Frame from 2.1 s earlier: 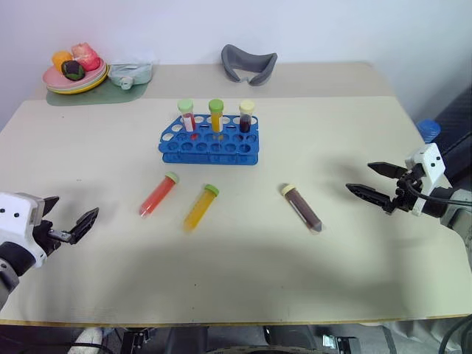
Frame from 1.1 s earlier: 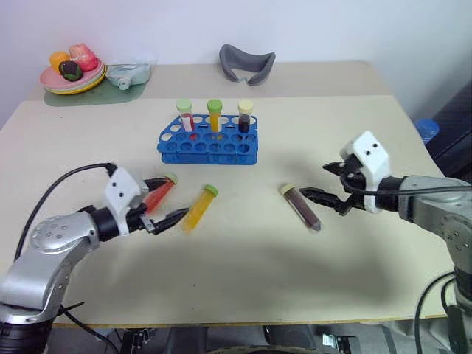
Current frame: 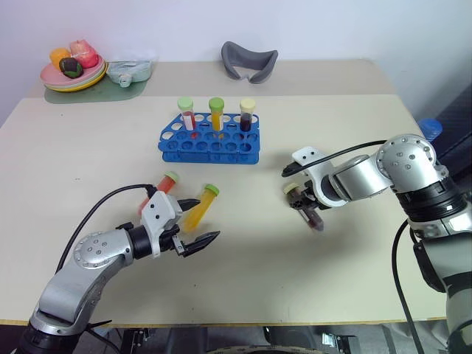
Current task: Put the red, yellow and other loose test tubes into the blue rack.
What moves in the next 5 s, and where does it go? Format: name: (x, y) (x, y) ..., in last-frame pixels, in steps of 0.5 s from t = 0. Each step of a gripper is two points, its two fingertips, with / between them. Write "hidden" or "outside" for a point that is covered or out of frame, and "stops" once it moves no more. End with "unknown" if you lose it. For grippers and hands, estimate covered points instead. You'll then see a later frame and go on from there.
dark brown test tube with cream cap: (304, 207) (285, 175) (258, 137) (240, 110) (250, 124) (248, 128) (246, 128) (243, 128) (244, 138) (249, 137) (245, 136)
left gripper: (201, 201)/(221, 232) (193, 195)/(214, 222) (184, 186)/(207, 211) (176, 179)/(201, 201) (176, 179)/(201, 201) (177, 178)/(203, 200) (178, 176)/(204, 197) (179, 173)/(206, 195) (180, 171)/(207, 192) (181, 159)/(209, 180) (178, 177)/(209, 192)
right gripper: (305, 193)/(291, 204) (286, 166)/(273, 173) (262, 133)/(248, 139) (245, 109)/(230, 115) (256, 120)/(242, 128) (255, 121)/(240, 129) (253, 120)/(237, 129) (250, 120)/(235, 128) (250, 104)/(231, 131) (268, 99)/(248, 134) (258, 139)/(248, 179)

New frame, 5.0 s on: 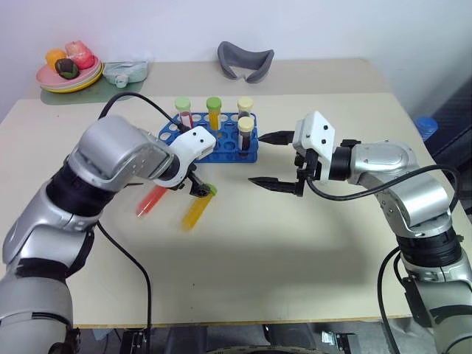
dark brown test tube with cream cap: (245, 136) (245, 136) (247, 137) (248, 137) (249, 137) (251, 137) stops
yellow test tube with green cap: (199, 207) (199, 207) (199, 207) (195, 203) (189, 177) (192, 132) (216, 124) (223, 125) stops
red test tube with light green cap: (156, 194) (156, 194) (157, 194) (159, 194) (160, 194) (162, 193) (164, 192) (165, 193) (169, 195) (173, 198) (172, 198)
left gripper: (178, 177)/(209, 192) (188, 194)/(217, 210) (193, 196)/(213, 209) (195, 194)/(206, 202) (189, 166)/(202, 174) (189, 119)/(205, 126) (211, 111)/(228, 115) (218, 112)/(235, 116) stops
right gripper: (258, 139)/(248, 179) (256, 167)/(248, 208) (267, 179)/(256, 215) (268, 181)/(256, 215) (267, 182)/(255, 216) (266, 182)/(253, 217) (259, 178)/(244, 211) (263, 179)/(247, 211) (272, 170)/(252, 198) (281, 161)/(258, 186) (281, 163)/(258, 186)

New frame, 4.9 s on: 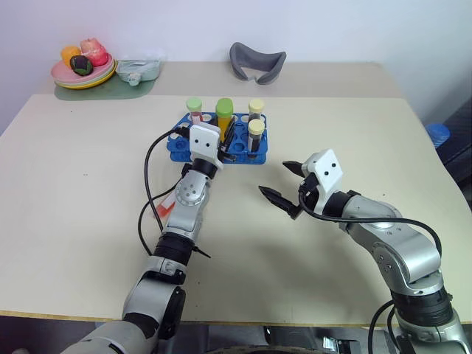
yellow test tube with green cap: (223, 125) (224, 128) (223, 129) (221, 139) stops
red test tube with light green cap: (172, 198) (171, 198) (172, 198) (173, 198) (171, 199) (169, 199) (167, 200) (155, 191) (142, 182) (168, 96) (190, 120)
left gripper: (217, 114)/(235, 118) (219, 116)/(236, 120) (217, 116)/(237, 121) (215, 117)/(242, 127) (196, 140)/(225, 153) (175, 165)/(206, 181) (159, 188)/(190, 206) (150, 180)/(171, 194) (139, 170)/(151, 181) (162, 91)/(179, 93) (183, 110)/(200, 114)
right gripper: (282, 163)/(258, 186) (281, 164)/(257, 188) (280, 164)/(256, 188) (278, 164)/(255, 188) (274, 165)/(251, 189) (270, 165)/(248, 190) (266, 166)/(246, 191) (261, 175)/(244, 205) (256, 184)/(243, 220) (253, 186)/(240, 220) (257, 183)/(243, 216)

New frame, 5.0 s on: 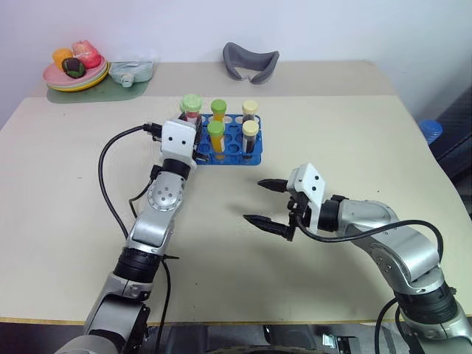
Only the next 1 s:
red test tube with light green cap: (191, 122) (183, 128) (186, 133)
left gripper: (184, 112)/(201, 116) (174, 122)/(190, 122) (178, 125)/(195, 126)

